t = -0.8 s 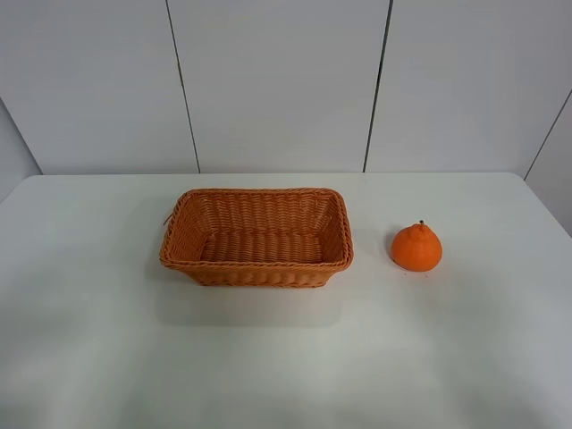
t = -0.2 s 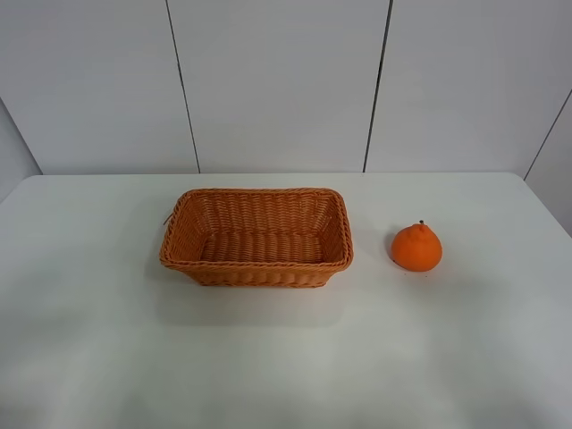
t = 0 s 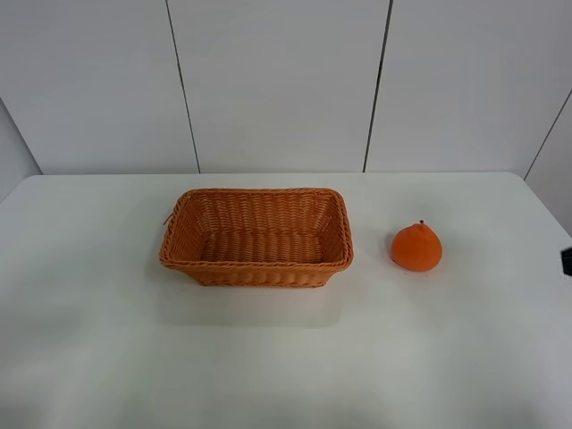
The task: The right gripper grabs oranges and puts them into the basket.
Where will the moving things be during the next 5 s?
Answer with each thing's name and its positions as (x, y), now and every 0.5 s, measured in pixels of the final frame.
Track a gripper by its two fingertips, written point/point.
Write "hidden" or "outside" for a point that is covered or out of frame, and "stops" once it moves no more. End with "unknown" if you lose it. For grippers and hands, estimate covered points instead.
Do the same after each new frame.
orange with stem: (416, 248) (416, 248) (416, 248) (416, 248) (416, 248) (422, 249) (422, 178) (400, 141) (303, 190) (264, 215) (263, 223)
black right gripper: (567, 274)/(570, 273) (463, 201)/(534, 198) (408, 210)/(465, 205) (395, 230)/(448, 223) (390, 252)/(441, 244) (404, 259)/(437, 244) (415, 179)/(434, 167) (392, 141)/(412, 130) (297, 190)/(312, 179) (282, 196)/(302, 186) (320, 173)/(353, 165)

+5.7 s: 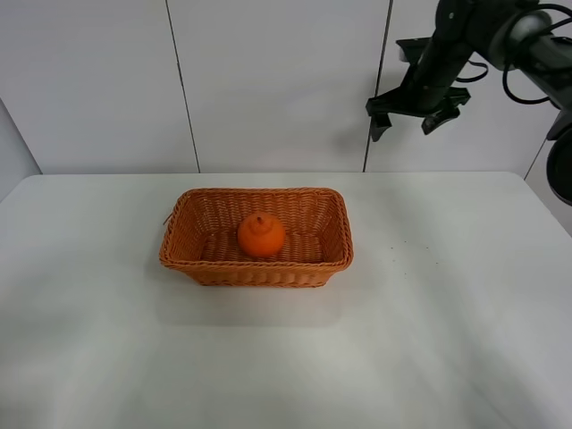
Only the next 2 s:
black right gripper: (375, 141)/(425, 134) (422, 156)/(485, 150) (468, 170)/(545, 167) outside outside

